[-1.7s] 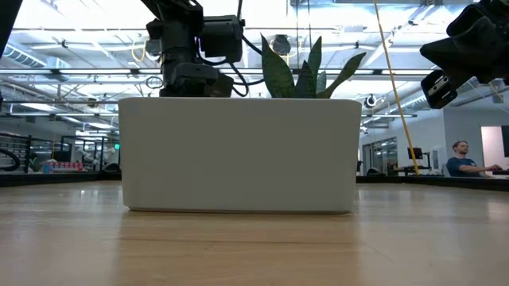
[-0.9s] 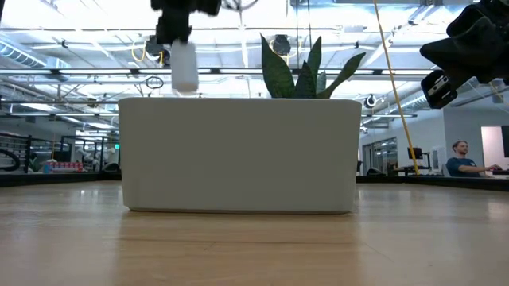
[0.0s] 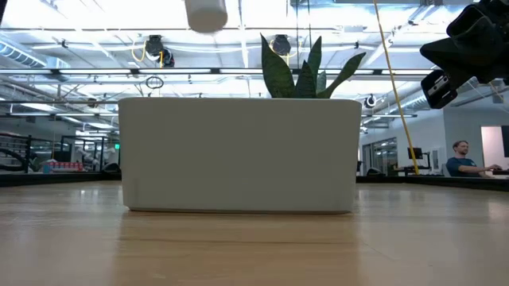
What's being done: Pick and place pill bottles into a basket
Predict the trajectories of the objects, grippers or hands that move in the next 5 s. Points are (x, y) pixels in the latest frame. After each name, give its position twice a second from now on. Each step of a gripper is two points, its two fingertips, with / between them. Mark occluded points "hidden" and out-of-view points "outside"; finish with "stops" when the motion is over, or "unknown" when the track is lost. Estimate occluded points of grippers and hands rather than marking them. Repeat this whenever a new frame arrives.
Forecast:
white pill bottle: (205, 6) (218, 50) (220, 102) hidden hidden hidden hidden hidden hidden hidden hidden
robot's left gripper: outside (212, 63)/(205, 46) (218, 91)/(213, 76) (217, 124)/(213, 111) (232, 122)/(230, 106) (239, 121)/(236, 103) (216, 116)/(209, 103) (175, 59)/(170, 51) (141, 67)/(144, 63) (149, 96)/(165, 91) (161, 111)/(174, 108)

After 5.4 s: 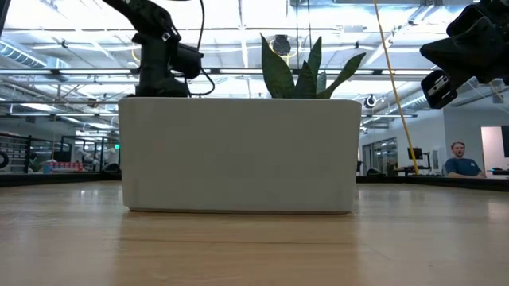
robot's left gripper: (145, 135)/(157, 132) (148, 144)/(162, 141) (153, 144)/(166, 141) (152, 144)/(165, 142) (146, 151)/(160, 150) (145, 155)/(158, 154) (135, 151)/(143, 155) (120, 158)/(137, 160) (127, 161)/(149, 161) (119, 169)/(141, 171) (111, 171)/(133, 172)

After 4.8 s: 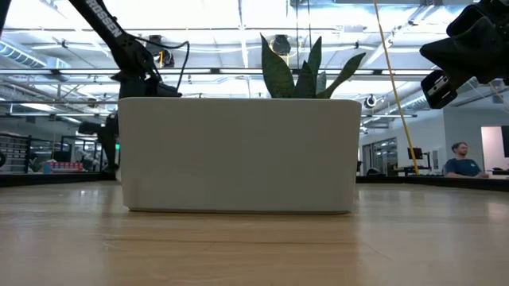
white pill bottle: (132, 175) hidden hidden hidden hidden hidden hidden hidden hidden (201, 0) hidden
robot's left gripper: (113, 172)/(135, 173) (120, 160)/(141, 160) (156, 160)/(176, 153) (156, 175)/(183, 167) (161, 184)/(187, 174) (164, 183)/(177, 178) (176, 151)/(188, 144) (193, 85)/(201, 74) (199, 36)/(203, 21) outside outside
robot's right gripper: (421, 55)/(421, 55) (421, 55)/(421, 55) (421, 55)/(421, 55) (421, 55)/(421, 55) (421, 55)/(421, 55) (421, 55)/(421, 55) (421, 55)/(421, 55) (421, 54)/(420, 55) outside (392, 20)/(392, 20) outside

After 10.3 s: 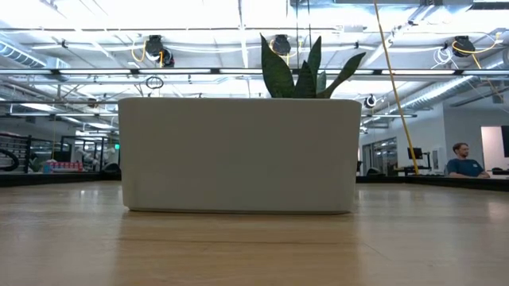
white pill bottle: hidden hidden (260, 91) (256, 102) hidden hidden hidden hidden hidden hidden hidden
robot's left gripper: outside outside outside (147, 1)/outside (146, 2)/outside (146, 3)/outside (146, 3)/outside (146, 4)/outside (146, 4)/outside (146, 4)/outside (157, 14)/outside
robot's right gripper: outside outside (269, 61)/(283, 75) (265, 74)/(277, 87) (269, 101)/(281, 112) (267, 107)/(282, 118) (253, 108)/(271, 123) (250, 107)/(271, 125) (246, 97)/(270, 118) (234, 34)/(245, 50) outside

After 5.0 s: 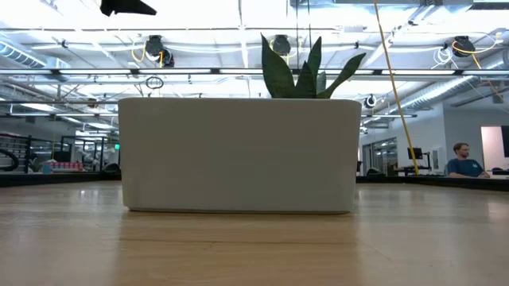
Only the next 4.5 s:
robot's left gripper: (157, 14)/outside (173, 27)/outside (183, 38)/(199, 13) (198, 57)/(217, 33) (211, 105)/(233, 86) (229, 125)/(250, 115) (233, 143)/(253, 135) (238, 154)/(259, 148) (238, 155)/(258, 150) (239, 162)/(253, 159)
robot's right gripper: outside outside (389, 33)/(389, 33) (399, 68)/(399, 68) (399, 83)/(399, 83) (399, 84)/(399, 84) (399, 83)/(399, 83) (396, 50)/(396, 50) stops

